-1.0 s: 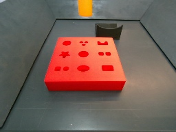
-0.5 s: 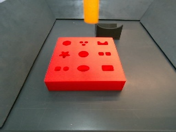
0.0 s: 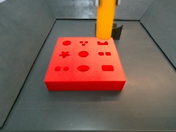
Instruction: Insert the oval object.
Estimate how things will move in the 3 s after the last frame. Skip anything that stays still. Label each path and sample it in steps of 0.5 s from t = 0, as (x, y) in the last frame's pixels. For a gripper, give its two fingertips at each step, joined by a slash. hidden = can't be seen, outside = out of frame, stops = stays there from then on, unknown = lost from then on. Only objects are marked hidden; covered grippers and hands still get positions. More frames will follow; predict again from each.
orange oval peg: (106, 18) (94, 35) (88, 46) (86, 51) (83, 55) (83, 61) (84, 66)
robot gripper: (98, 6)/(117, 5) (87, 30)/(104, 28) (81, 43)/(96, 41) (80, 49)/(94, 46) (77, 53)/(91, 50) (77, 60)/(90, 56) (79, 66)/(91, 63)

